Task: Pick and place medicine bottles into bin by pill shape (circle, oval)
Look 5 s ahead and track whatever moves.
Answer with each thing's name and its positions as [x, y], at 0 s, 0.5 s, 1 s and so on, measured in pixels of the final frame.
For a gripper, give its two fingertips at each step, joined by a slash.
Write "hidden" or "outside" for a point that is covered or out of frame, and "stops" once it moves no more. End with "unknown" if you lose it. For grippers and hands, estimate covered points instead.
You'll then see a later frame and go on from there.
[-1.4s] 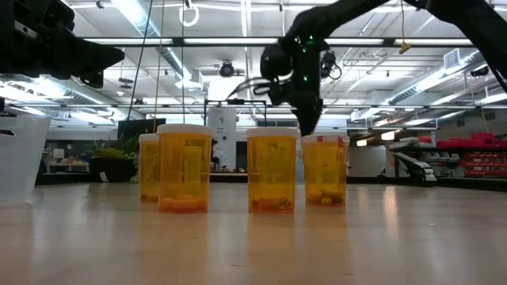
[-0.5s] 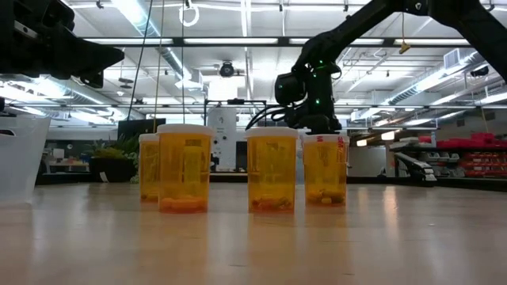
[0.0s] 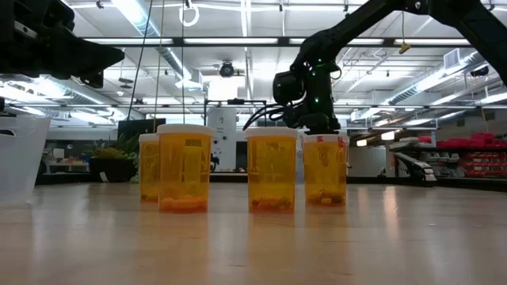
small white bottle: [192, 164] [192, 164] [192, 164] [192, 164] [192, 164] [192, 164] [192, 164] [192, 164] [193, 163] [218, 133] [256, 118]
robot's right gripper: [323, 161]/[327, 161] [313, 155]/[317, 155] [265, 125]/[268, 126] [217, 85]/[219, 91] [177, 65]/[181, 73] [180, 111]/[180, 113] [190, 146]/[187, 144] [193, 149]/[190, 148] [194, 147]/[194, 147] [214, 117]/[214, 116] [253, 96]/[255, 96]

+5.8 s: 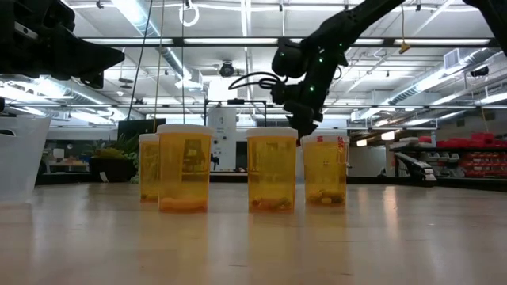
small white bottle: [295, 156] [299, 169] stops
robot's left gripper: [123, 57]/[121, 55] [123, 57]/[121, 55] [123, 57]/[121, 55] [123, 57]/[122, 55] [123, 56]/[122, 55] [123, 57]/[121, 55] [123, 57]/[121, 55] [123, 57]/[121, 55] [123, 49]/[122, 47] [128, 51]/[127, 50] [157, 79]/[156, 78]
robot's right gripper: [290, 149]/[293, 149] [296, 159]/[299, 158] [293, 154]/[298, 153] [291, 112]/[294, 115] [310, 53]/[310, 64] [362, 38]/[355, 52] [398, 26]/[386, 42] [402, 22]/[390, 37] stops

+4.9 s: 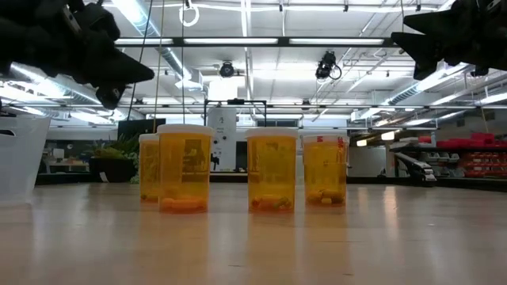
robot's left gripper: [154, 75]/[153, 74] [177, 109]/[176, 102] [179, 100]/[182, 86] [188, 107]/[194, 86] [182, 123]/[180, 111] [174, 133]/[168, 122] [169, 138]/[151, 133] [159, 127]/[147, 118] [116, 150]/[102, 147] [146, 162]/[141, 161] [166, 162]/[164, 158]
robot's right gripper: [402, 23]/[389, 38] [402, 23]/[389, 38] [402, 23]/[389, 38] [402, 23]/[389, 38] [401, 24]/[389, 39] [401, 26]/[389, 40] [401, 26]/[389, 40] [401, 26]/[389, 41] [401, 26]/[389, 41] [400, 32]/[388, 46] [400, 34]/[387, 48]

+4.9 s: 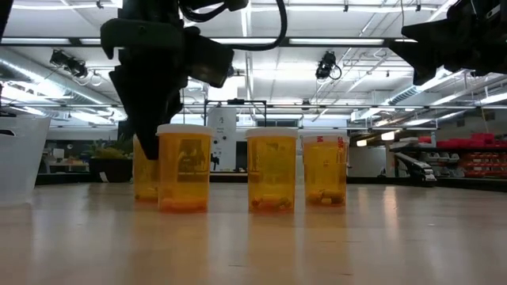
amber pill bottle: [153, 168] [148, 162] [111, 108] [59, 63] [4, 42] [13, 24] [0, 68] [0, 130] [0, 155] [0, 160] [0, 160]
robot's left gripper: [161, 162]/[158, 159] [159, 158]/[157, 153] [151, 94]/[155, 79] [68, 66]/[61, 54] outside [19, 32]/[20, 24] outside outside outside [5, 78]/[19, 63] [100, 120]/[115, 94]

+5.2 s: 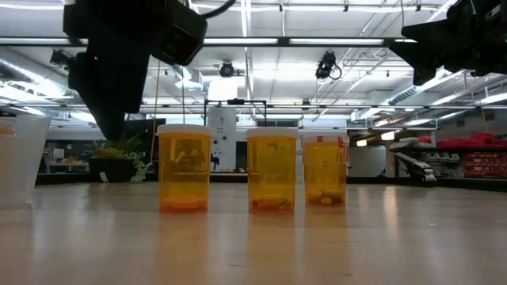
amber bottle with orange pills: [185, 169] [185, 169] [186, 168] [190, 166] [166, 135] [125, 91] hidden hidden hidden hidden hidden
robot's left gripper: [115, 140]/[131, 113] [138, 135]/[153, 117] [161, 157]/[182, 142] [179, 171]/[198, 160] [178, 164]/[192, 154] [59, 59]/[72, 14] outside outside outside outside outside

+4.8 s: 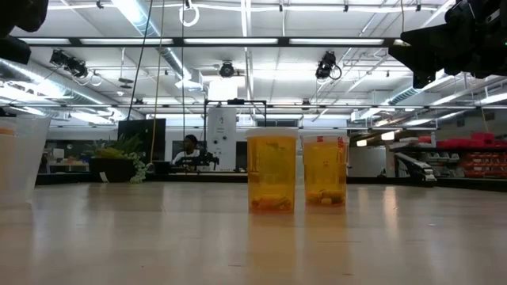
robot's left gripper: outside outside outside outside outside outside outside [121, 31]/[110, 34] [193, 13]/[196, 14] outside outside
robot's right gripper: [399, 40]/[387, 53] [399, 40]/[387, 53] [399, 40]/[387, 53] [399, 40]/[387, 53] [397, 36]/[386, 50] [392, 18]/[380, 36] [315, 30]/[310, 45] [262, 5]/[254, 21] outside/[247, 0] outside outside

